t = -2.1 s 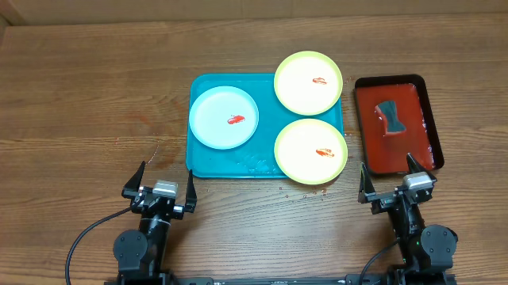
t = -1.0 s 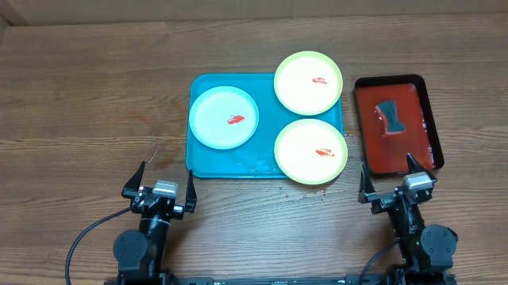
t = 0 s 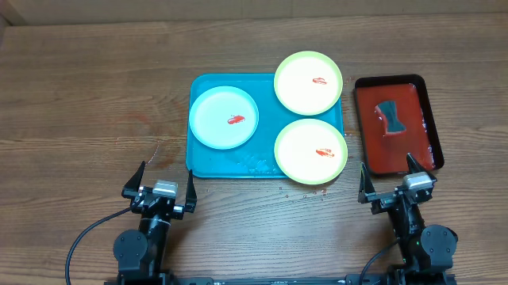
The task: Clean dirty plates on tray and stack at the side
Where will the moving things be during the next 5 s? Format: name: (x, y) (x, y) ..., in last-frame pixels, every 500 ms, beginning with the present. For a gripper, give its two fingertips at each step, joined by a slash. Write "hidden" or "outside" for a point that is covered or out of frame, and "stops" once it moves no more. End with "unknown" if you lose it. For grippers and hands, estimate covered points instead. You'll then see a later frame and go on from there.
robot's left gripper: (146, 163)/(189, 171) (146, 163)/(189, 171) (147, 163)/(190, 171) (148, 157)/(192, 168) (145, 124)/(188, 133) (158, 100)/(198, 107) (181, 105)/(213, 100) (174, 116)/(196, 109) (184, 120)/(203, 116) (187, 134)/(200, 129) (196, 141)/(207, 136)
robot's right gripper: (362, 165)/(406, 156) (362, 165)/(406, 156) (362, 165)/(406, 156) (373, 162)/(421, 155) (379, 137)/(427, 134) (376, 103)/(420, 106) (366, 112)/(403, 116) (379, 116)/(414, 120) stops

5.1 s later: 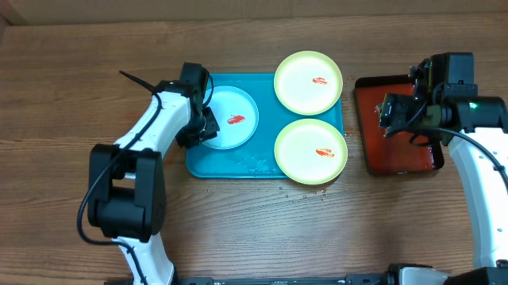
light blue plate: (224, 117) (236, 123) (246, 128) (246, 129) (241, 130) (232, 124) stops
robot's left gripper: (197, 143)/(208, 138) (208, 137)/(209, 137) (200, 133)/(219, 130) (211, 126)/(221, 126) (207, 130)/(207, 130) (195, 124)/(196, 124) (201, 122)/(201, 122) stops
robot's right gripper: (381, 116)/(416, 121) (381, 117)/(416, 121) (381, 117)/(416, 121) (381, 117)/(416, 121) (381, 115)/(413, 120) (393, 109)/(419, 112) (390, 129)/(413, 130) (386, 131)/(407, 132) (395, 136)/(395, 136) (386, 126)/(412, 128) (388, 117)/(402, 117)

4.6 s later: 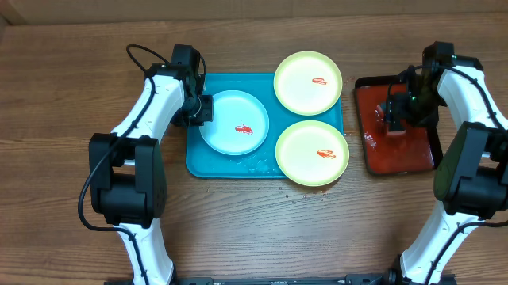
red and green sponge: (392, 119) (393, 118) (393, 119) (392, 118) (403, 109) (414, 105) (411, 104) (359, 95) (285, 90) (270, 107) (256, 123)
robot's left gripper: (201, 122)/(201, 122) (201, 122)/(201, 122) (201, 122)/(201, 122) (201, 122)/(201, 122) (201, 121)/(201, 121) (203, 121)/(203, 121) (203, 121)/(203, 121) (205, 125)/(205, 125) (209, 131)/(209, 131) stops
robot's right gripper: (386, 123)/(412, 124) (386, 119)/(400, 119) (387, 121)/(397, 121) (391, 122)/(392, 122) (400, 114)/(400, 114) (416, 112)/(416, 112) (414, 126)/(414, 126) (360, 94)/(360, 94) (274, 103)/(274, 103) (268, 121)/(268, 121) (255, 123)/(255, 123)

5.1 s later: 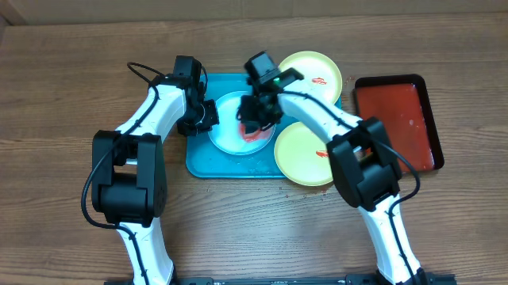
red and green sponge: (253, 127) (261, 121) (259, 112) (241, 133) (258, 120) (243, 120) (256, 133) (256, 110) (256, 112) (255, 113) (263, 105)
robot's right gripper: (248, 125)/(248, 125) (254, 134)/(254, 134) (259, 112)/(259, 112) (236, 141)/(236, 141) (267, 120)/(267, 120) (239, 119)/(239, 119) (261, 136)/(261, 136) (253, 112)/(253, 112) (244, 145)/(244, 145) (261, 114)/(261, 114) (266, 104)/(266, 104)

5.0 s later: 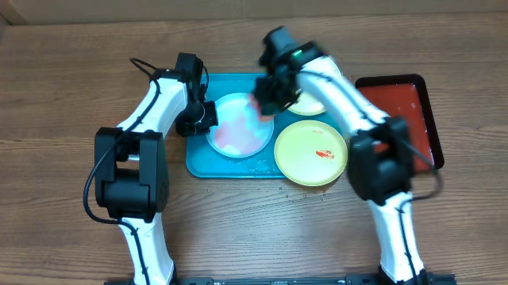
light blue plate: (240, 125) (227, 116) (213, 98) (209, 89) (214, 81) (217, 88) (208, 109) (162, 122) (135, 130) stops
red and green sponge: (263, 105) (332, 42) (357, 43) (359, 48) stops
robot's left gripper: (206, 133)/(207, 133) (193, 120)/(194, 120) (180, 95)/(180, 95) (186, 89)/(186, 89) (195, 78)/(196, 78) (200, 88)/(200, 88) (162, 104)/(163, 104) (98, 134)/(99, 134) (106, 150)/(110, 146) (106, 128)/(122, 117) (233, 108)/(255, 109)
robot's right gripper: (266, 104)/(266, 104) (339, 46)/(339, 46) (357, 47)/(357, 47) (359, 52)/(359, 52) stops

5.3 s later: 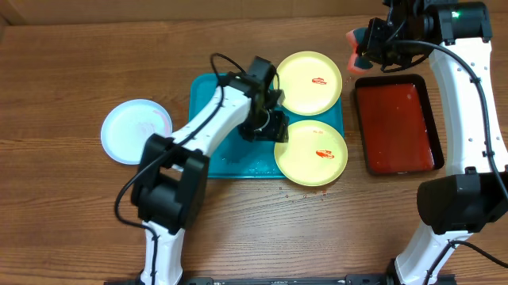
yellow plate: (311, 153) (311, 153) (285, 142) (260, 132) (250, 129) stops
red and green sponge: (359, 51) (359, 51) (344, 54) (329, 58) (285, 91) (271, 112) (268, 120) (266, 129) (265, 138) (267, 133) (269, 129)
robot's left gripper: (265, 139)/(286, 139) (271, 148)/(287, 149) (274, 152)/(274, 152) (225, 135)/(225, 135) (215, 136)/(215, 136) stops
robot's right gripper: (360, 55)/(360, 55) (360, 55)/(360, 55) (360, 56)/(360, 56) (328, 63)/(328, 63) (275, 97)/(275, 97) (273, 111)/(273, 111) (271, 123)/(271, 123) (241, 142)/(241, 142) (275, 132)/(275, 132) (251, 116)/(251, 116) (251, 141)/(251, 141)

